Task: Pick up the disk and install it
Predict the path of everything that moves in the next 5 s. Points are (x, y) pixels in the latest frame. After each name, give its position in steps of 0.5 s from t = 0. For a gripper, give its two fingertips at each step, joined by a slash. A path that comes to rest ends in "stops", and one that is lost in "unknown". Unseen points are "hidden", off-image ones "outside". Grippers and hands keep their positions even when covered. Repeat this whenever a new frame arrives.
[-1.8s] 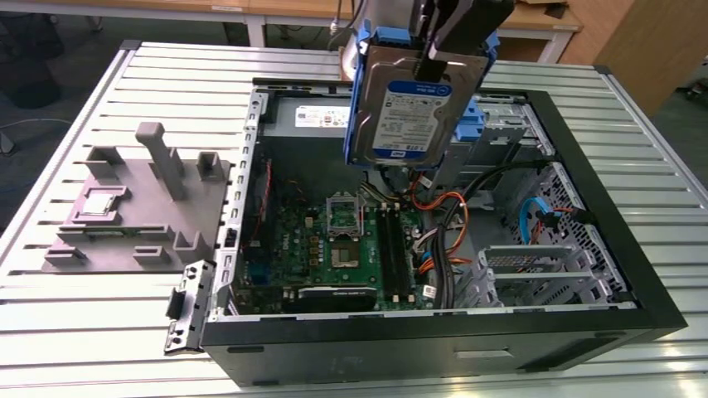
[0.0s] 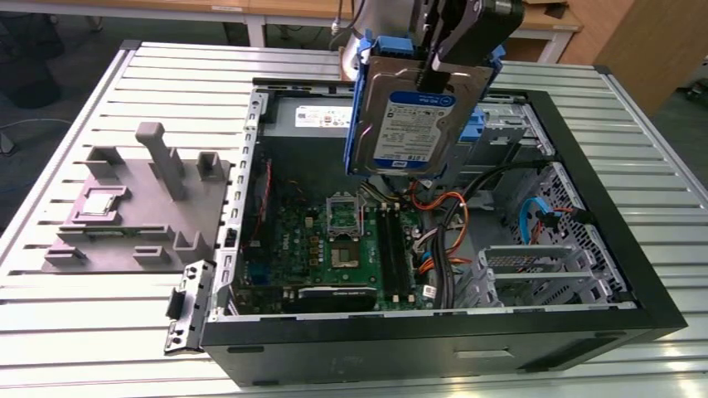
hard disk in blue caddy: (417, 108) (418, 111) (418, 113) (419, 116) (420, 119) (421, 122) (422, 125) (422, 128) (424, 132) (425, 136) (427, 140)
gripper: (421, 69)/(425, 88) (421, 71)/(425, 91) (422, 74)/(426, 93) (423, 77)/(427, 97) (424, 80)/(428, 100) (425, 84)/(429, 104) (425, 86)/(430, 107) (426, 89)/(431, 110) (427, 94)/(432, 115) (428, 99)/(433, 121) (429, 102)/(434, 124)

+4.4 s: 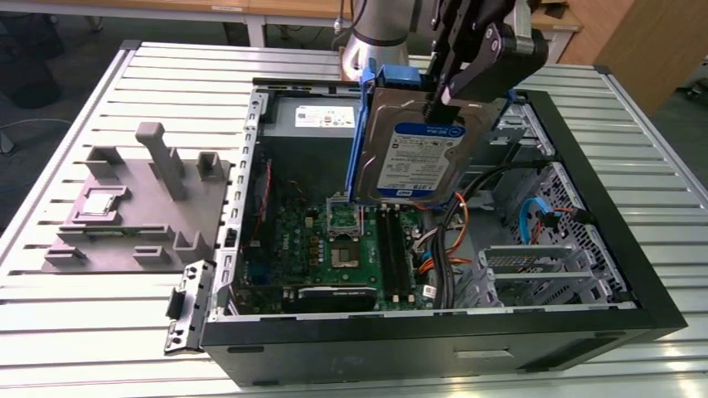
hard disk in blue caddy: (425, 135) (427, 139) (429, 144) (431, 149) (432, 152) (433, 154) (435, 157) (436, 159) (438, 161) (442, 163) (452, 163)
gripper: (428, 98)/(433, 120) (429, 102)/(434, 124) (430, 106)/(435, 128) (432, 111)/(437, 134) (437, 114)/(442, 137) (438, 116)/(443, 140) (439, 121)/(444, 144) (440, 123)/(445, 147) (441, 124)/(446, 148) (447, 125)/(453, 149) (456, 126)/(463, 149)

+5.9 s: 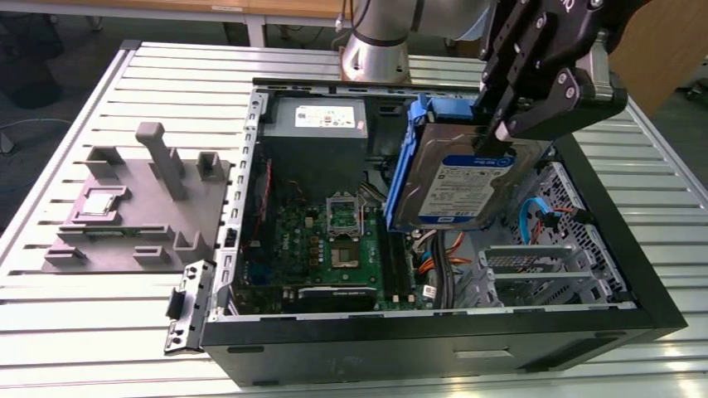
hard disk in blue caddy: (469, 165) (481, 165) (491, 165) (500, 166) (505, 169) (510, 173) (515, 177) (520, 181) (525, 183) (530, 185) (537, 187)
gripper: (474, 126)/(482, 150) (485, 126)/(493, 150) (496, 127)/(504, 151) (505, 128)/(514, 151) (511, 132)/(520, 156) (516, 138)/(525, 163) (521, 142)/(531, 167) (526, 146)/(536, 171) (531, 149)/(541, 175) (537, 151)/(547, 177) (545, 151)/(556, 177)

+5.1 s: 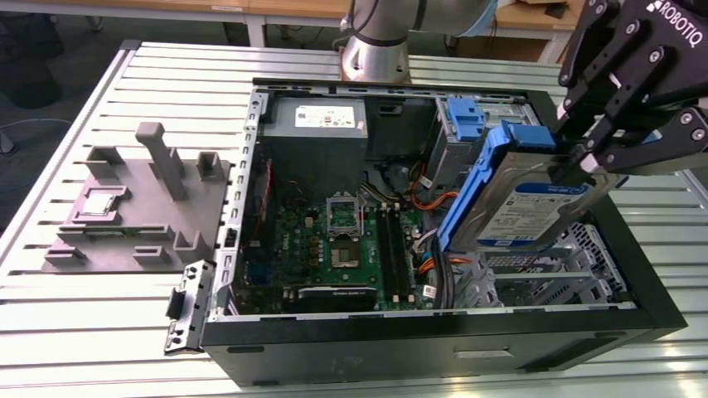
hard disk in blue caddy: (539, 187) (548, 188) (559, 188) (570, 188) (580, 189) (589, 190) (590, 193) (592, 195) stops
gripper: (547, 151)/(558, 177) (556, 152)/(568, 178) (568, 152)/(579, 178) (579, 153)/(592, 178) (590, 153)/(603, 179) (599, 154)/(613, 179) (603, 155)/(617, 181) (604, 158)/(618, 183) (606, 161)/(620, 187) stops

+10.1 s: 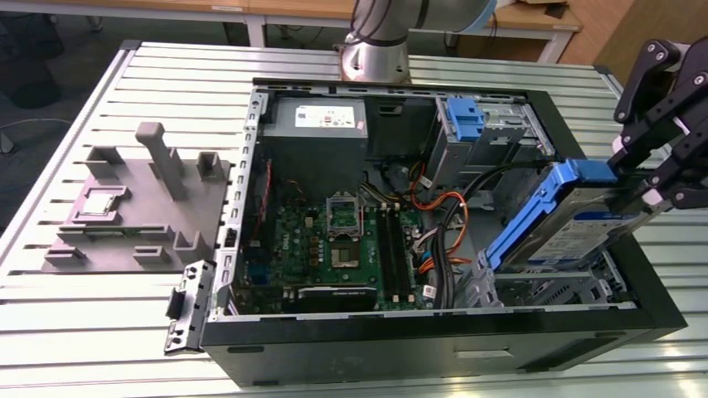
hard disk in blue caddy: (591, 212) (587, 216) (583, 220) (580, 223) (578, 225) (571, 231) (564, 238) (558, 244) (552, 250) (549, 253) (548, 254)
gripper: (601, 180)/(615, 206) (598, 184)/(612, 210) (593, 189)/(607, 215) (593, 190)/(606, 216) (591, 193)/(604, 218) (585, 199)/(597, 224) (579, 205)/(591, 230) (573, 211)/(585, 235) (568, 217)/(579, 241) stops

